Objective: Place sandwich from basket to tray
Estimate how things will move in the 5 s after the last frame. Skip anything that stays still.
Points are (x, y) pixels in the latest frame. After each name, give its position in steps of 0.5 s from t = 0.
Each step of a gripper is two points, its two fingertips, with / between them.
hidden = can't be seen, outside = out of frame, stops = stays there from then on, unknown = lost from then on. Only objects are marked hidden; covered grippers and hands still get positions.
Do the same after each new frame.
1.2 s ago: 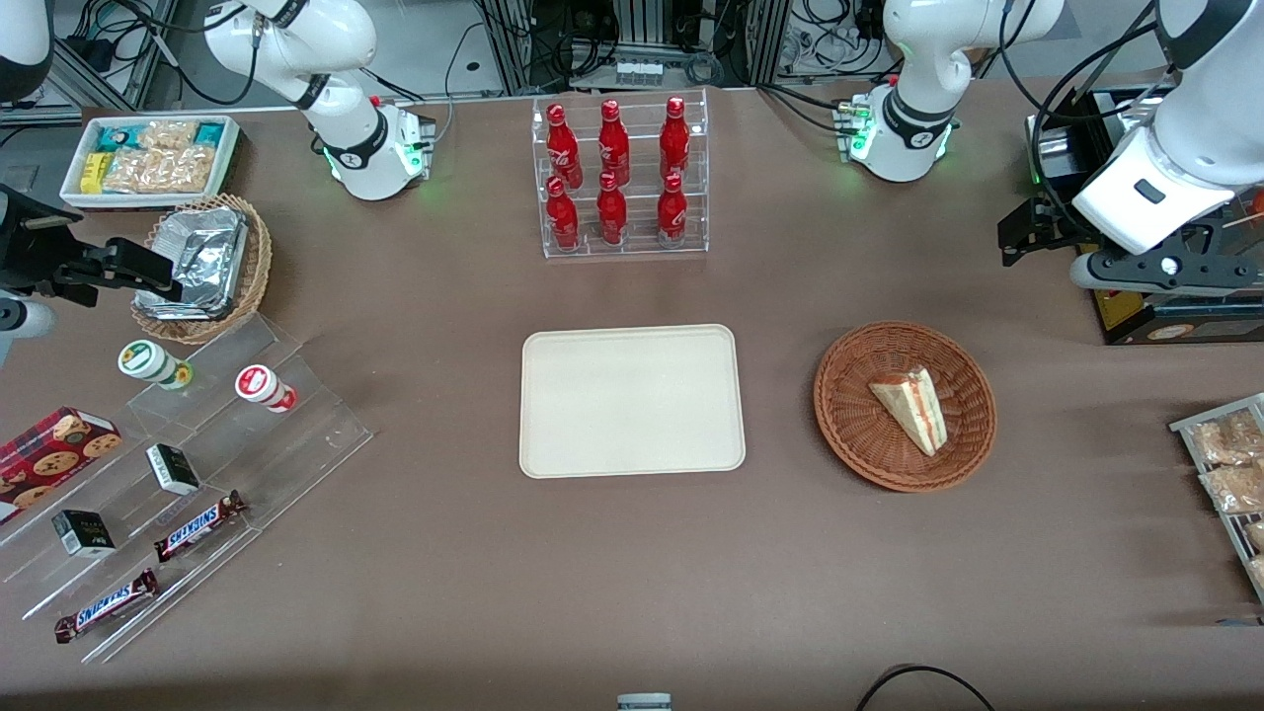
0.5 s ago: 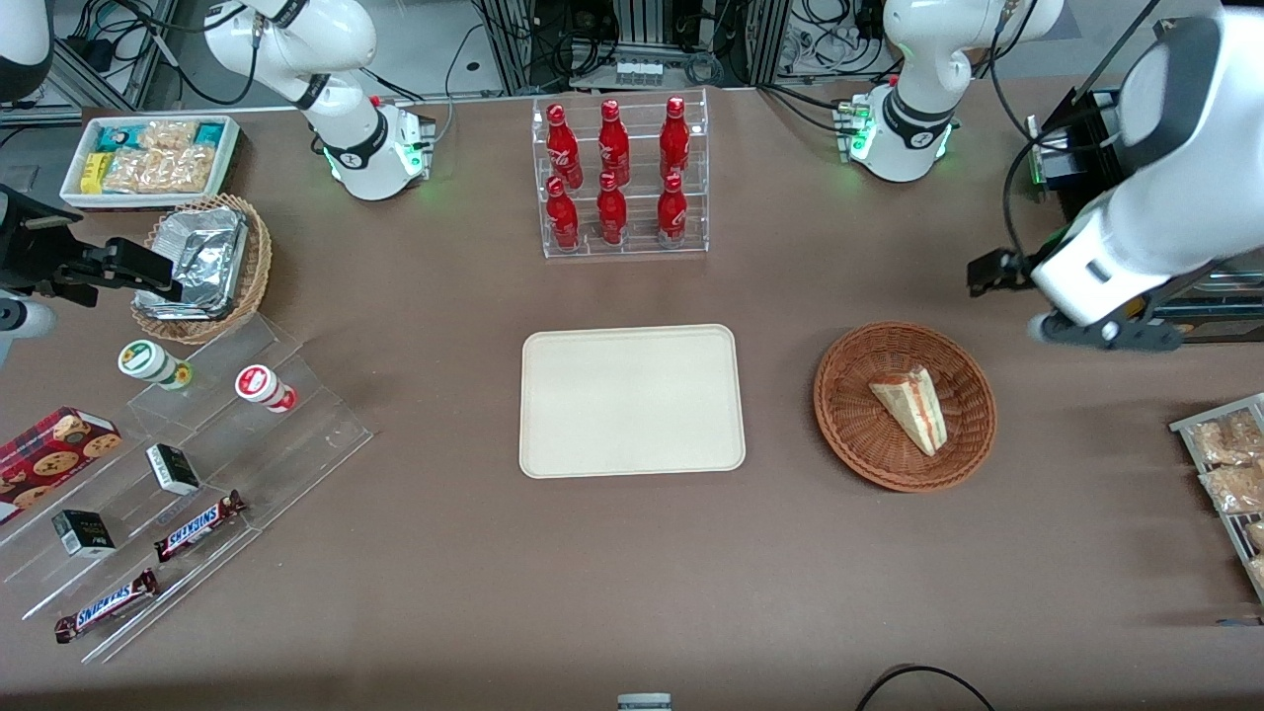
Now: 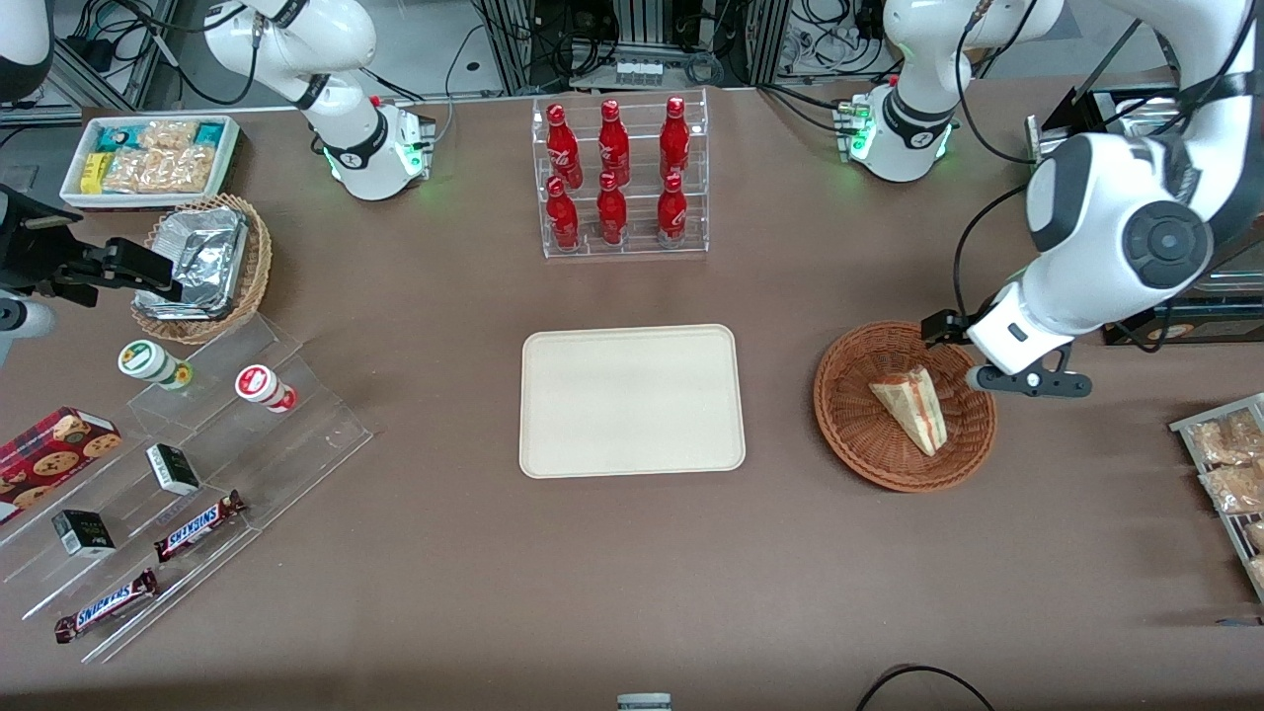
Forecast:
triangular sandwich: (910, 409) (910, 409) (910, 409) (910, 409) (910, 409) (906, 409) (821, 411) (737, 412) (671, 411) (637, 409) (632, 409)
gripper: (931, 342)/(995, 348) (917, 366)/(975, 359) (919, 390)/(960, 358) (905, 400)/(940, 364) (892, 409)/(925, 374) (903, 396)/(919, 383) (880, 389)/(891, 384) (750, 390)/(761, 387) (657, 386)/(668, 384) (632, 389)/(642, 387) (622, 393)/(641, 388)

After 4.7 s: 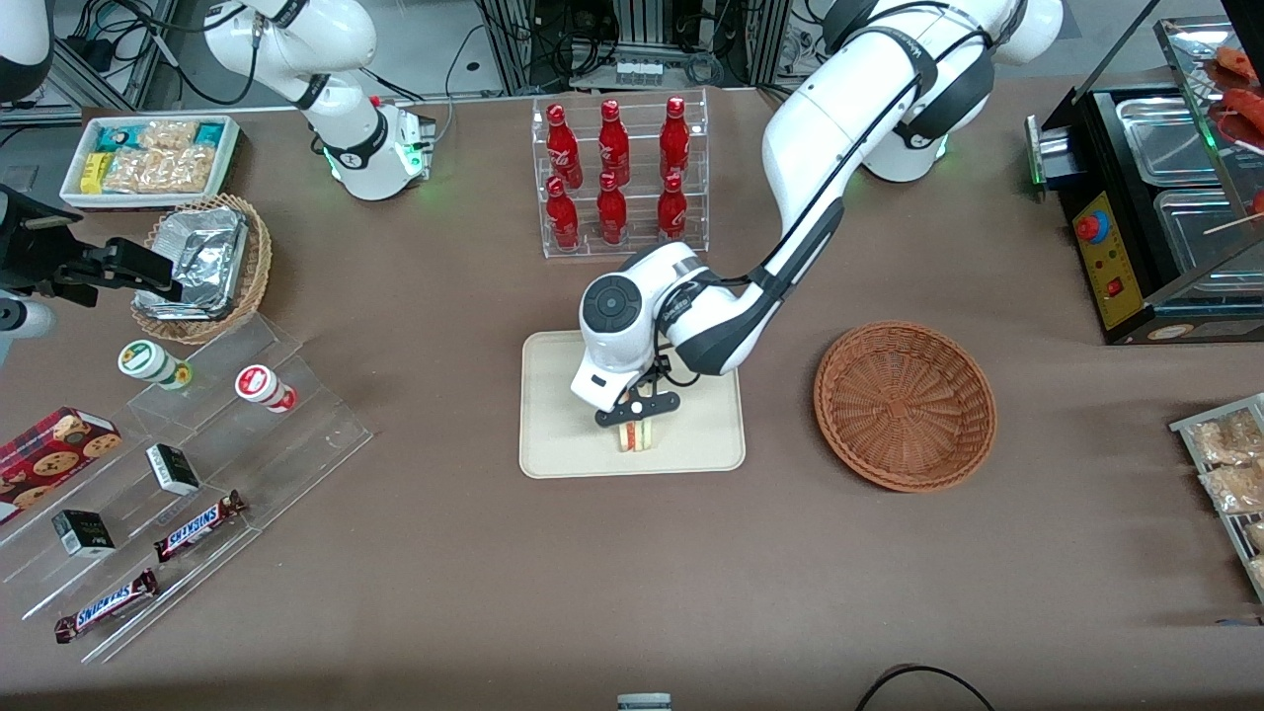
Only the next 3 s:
gripper: (627, 390)/(637, 387) (613, 397)/(648, 388) (607, 399)/(663, 384) (686, 412)/(748, 397) (787, 424)/(852, 412) (873, 404)/(944, 400) (943, 343)/(1019, 354)

